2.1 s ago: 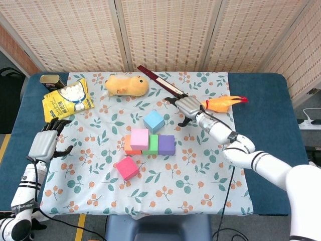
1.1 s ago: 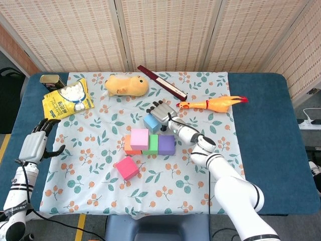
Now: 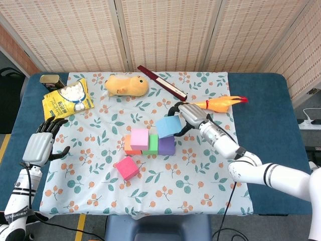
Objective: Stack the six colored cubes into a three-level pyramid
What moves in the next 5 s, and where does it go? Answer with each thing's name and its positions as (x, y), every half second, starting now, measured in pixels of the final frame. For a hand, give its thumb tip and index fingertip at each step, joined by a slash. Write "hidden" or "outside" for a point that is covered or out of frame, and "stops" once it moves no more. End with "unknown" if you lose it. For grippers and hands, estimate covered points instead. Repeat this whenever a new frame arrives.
light blue cube: (169, 127) (173, 134) (166, 139) (162, 140) (161, 140) (162, 140) (162, 140) (159, 139) stops
left robot hand: (69, 147)/(68, 120) (71, 152)/(71, 126) (71, 153)/(71, 127) (70, 153)/(68, 127) (69, 154)/(67, 127) (69, 154)/(66, 127) stops
right robot hand: (175, 135)/(169, 115) (177, 142)/(173, 122) (170, 147)/(166, 125) (167, 148)/(159, 120) (167, 149)/(158, 119) (169, 149)/(160, 126) (169, 148)/(163, 127) (165, 147)/(161, 127) stops

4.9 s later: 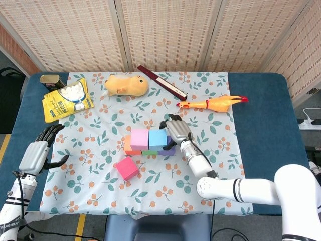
left robot hand: (68, 155)/(64, 126) (67, 155)/(63, 126) (67, 156)/(63, 126) (67, 156)/(64, 127) (78, 165)/(83, 144) (100, 175)/(117, 160) (118, 179)/(139, 171) (122, 178)/(145, 170) (122, 178)/(146, 168) (122, 177)/(140, 170) (115, 177)/(131, 164)
right robot hand: (163, 148)/(160, 128) (162, 148)/(159, 128) (161, 148)/(157, 128) (169, 144)/(165, 113) (194, 137)/(195, 100) (219, 133)/(226, 93) (230, 131)/(241, 92) (239, 131)/(252, 92) (245, 131)/(259, 92) stops

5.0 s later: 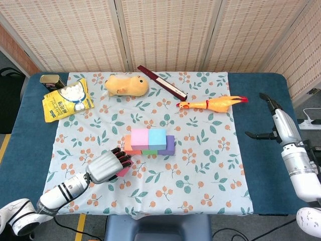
red cube: (122, 165) (122, 146) (137, 131) (144, 129) (145, 132) stops
left robot hand: (115, 177)/(131, 164) (116, 157)/(129, 143) (135, 139)/(147, 123) (143, 137)/(157, 121) (146, 140)/(160, 123) (148, 141)/(162, 123) (148, 142)/(164, 121) (142, 139)/(158, 114) (110, 132)/(121, 103) (82, 140)/(89, 111) (73, 154)/(78, 126)
right robot hand: (245, 132)/(259, 93) (244, 133)/(257, 93) (248, 132)/(262, 93) (251, 132)/(267, 94) (253, 133)/(269, 95) (253, 134)/(269, 96) (254, 133)/(270, 96) (252, 135)/(268, 96) (227, 146)/(234, 106) (187, 152)/(189, 112) (157, 149)/(160, 111)

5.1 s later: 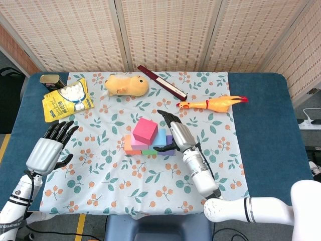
left robot hand: (72, 155)/(78, 127) (73, 156)/(79, 129) (71, 157)/(77, 129) (71, 156)/(77, 128) (72, 157)/(77, 128) (72, 159)/(77, 129) (73, 159)/(79, 130) stops
right robot hand: (153, 148)/(157, 110) (148, 146)/(154, 114) (147, 136)/(148, 114) (148, 135)/(145, 113) (151, 136)/(145, 114) (151, 139)/(145, 116) (152, 141)/(146, 118) (151, 141)/(145, 118) (150, 141)/(144, 117) stops

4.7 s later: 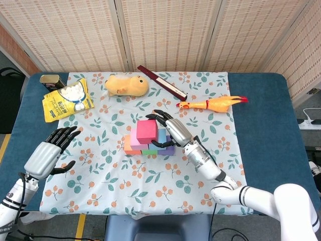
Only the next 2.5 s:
left robot hand: (75, 161)/(80, 132) (75, 161)/(80, 131) (75, 161)/(80, 131) (73, 160)/(79, 130) (45, 157)/(44, 128) (23, 174)/(15, 146)
right robot hand: (151, 141)/(145, 116) (152, 142)/(146, 115) (153, 145)/(147, 114) (154, 144)/(146, 109) (199, 135)/(199, 102) (256, 151)/(265, 119)

